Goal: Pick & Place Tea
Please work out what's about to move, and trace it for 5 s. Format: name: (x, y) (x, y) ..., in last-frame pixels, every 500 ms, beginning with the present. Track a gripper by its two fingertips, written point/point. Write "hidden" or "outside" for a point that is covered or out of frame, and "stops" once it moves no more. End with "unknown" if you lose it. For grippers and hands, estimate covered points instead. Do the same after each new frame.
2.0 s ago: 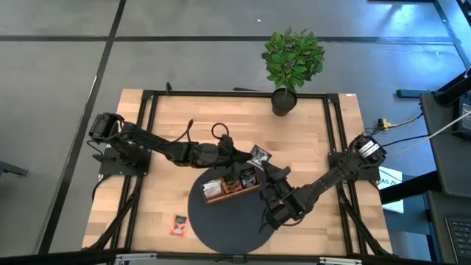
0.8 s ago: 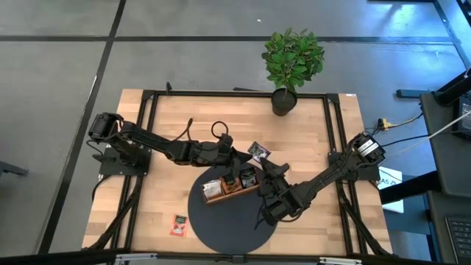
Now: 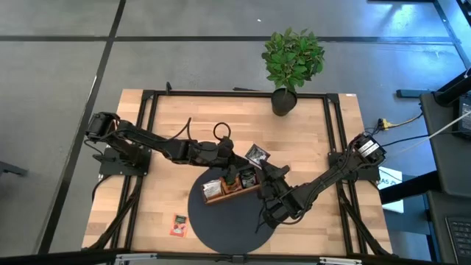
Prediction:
black tea packet: (257, 156) (257, 156) (257, 156) (257, 158) (256, 158) (254, 159) (253, 165) (248, 174) stops
robot's left gripper: (249, 161)/(250, 162) (248, 159)/(250, 163) (247, 162)/(251, 166) (247, 158)/(251, 162) (249, 158)/(251, 161) (250, 159)/(250, 159) (249, 162)/(249, 162) (246, 177)/(246, 177) (245, 182)/(245, 182) (244, 183)/(244, 183) (238, 185)/(238, 186)
robot's right gripper: (261, 160)/(261, 160) (260, 161)/(260, 160) (260, 161)/(261, 160) (260, 162)/(260, 162) (259, 162)/(259, 162) (256, 166)/(256, 165) (257, 186)/(258, 179) (259, 175)/(260, 166) (253, 181)/(253, 173) (253, 179)/(253, 179) (256, 176)/(256, 176)

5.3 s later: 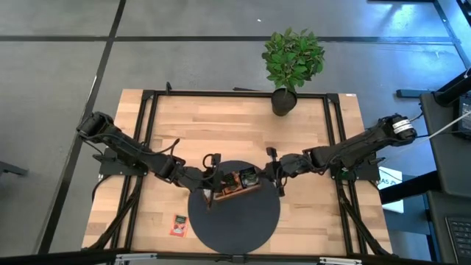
robot's left gripper: (238, 184)/(238, 184) (238, 183)/(238, 184) (237, 184)/(237, 184) (237, 184)/(237, 184) (237, 184)/(237, 184) (210, 204)/(210, 205) (189, 221)/(189, 221) (182, 219)/(182, 219) (183, 220)/(183, 220) (183, 218)/(183, 222) (186, 224)/(185, 232)

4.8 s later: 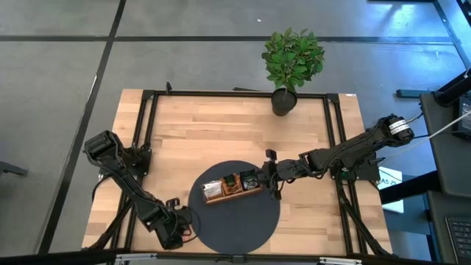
red-orange tea packet: (180, 227) (180, 228) hidden hidden hidden hidden hidden hidden (197, 218) (227, 189) (236, 181)
robot's left gripper: (184, 223)/(185, 230) (185, 225)/(184, 232) (185, 220)/(185, 230) (184, 223)/(182, 234) (182, 223)/(178, 232) (184, 220)/(180, 228) (183, 220)/(182, 225) (183, 223)/(183, 224) (198, 208)/(198, 208) (229, 182)/(229, 182) (235, 171)/(235, 171)
robot's right gripper: (254, 181)/(253, 175) (254, 181)/(253, 175) (254, 181)/(254, 175) (254, 181)/(253, 175) (254, 181)/(253, 175) (254, 181)/(253, 175) (254, 181)/(254, 175) (254, 181)/(254, 175) (251, 182)/(250, 175) (247, 186)/(245, 178) (240, 180)/(240, 167)

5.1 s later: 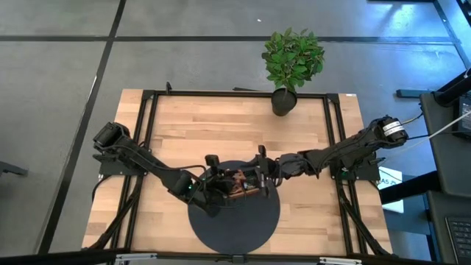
robot's left gripper: (235, 170)/(235, 170) (237, 171)/(237, 171) (237, 172)/(237, 173) (236, 171)/(239, 181) (237, 173)/(240, 182) (240, 178)/(240, 179) (239, 182)/(239, 182) (232, 200)/(232, 200) (233, 191)/(233, 191) stops
robot's right gripper: (240, 180)/(240, 167) (239, 176)/(239, 171) (240, 174)/(240, 173) (243, 178)/(243, 177) (242, 181)/(242, 180) (243, 180)/(243, 180) (243, 182)/(243, 180) (250, 179)/(250, 171) stops

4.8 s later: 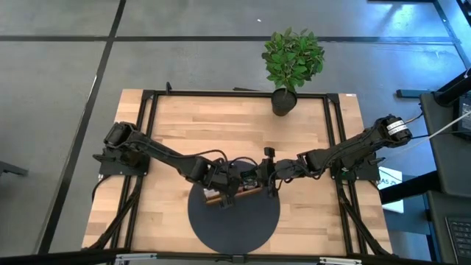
robot's left gripper: (233, 186)/(233, 186) (231, 192)/(231, 192) (231, 192)/(231, 192) (230, 191)/(231, 193) (219, 172)/(221, 178) (204, 179)/(207, 184) (216, 183)/(218, 189) (239, 201)/(240, 208) (229, 185)/(232, 191) (232, 185)/(234, 191) (234, 196)/(237, 202)

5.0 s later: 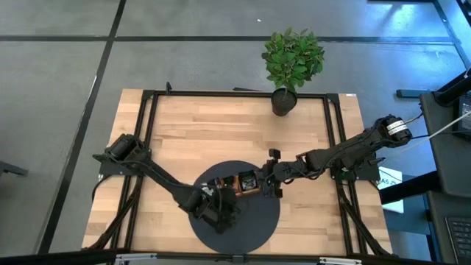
robot's left gripper: (234, 196)/(237, 202) (235, 188)/(237, 194) (236, 189)/(238, 195) (231, 188)/(233, 194) (232, 186)/(233, 191) (232, 187)/(233, 193) (223, 209)/(224, 215) (212, 198)/(214, 203) (210, 189)/(212, 194) (201, 167)/(204, 172) (210, 173)/(212, 178)
robot's right gripper: (258, 180)/(258, 172) (258, 180)/(258, 172) (258, 180)/(258, 172) (257, 180)/(258, 172) (257, 180)/(258, 172) (257, 180)/(258, 172) (263, 182)/(263, 174) (263, 184)/(263, 176) (267, 187)/(267, 179) (272, 182)/(271, 174) (279, 168)/(279, 161)

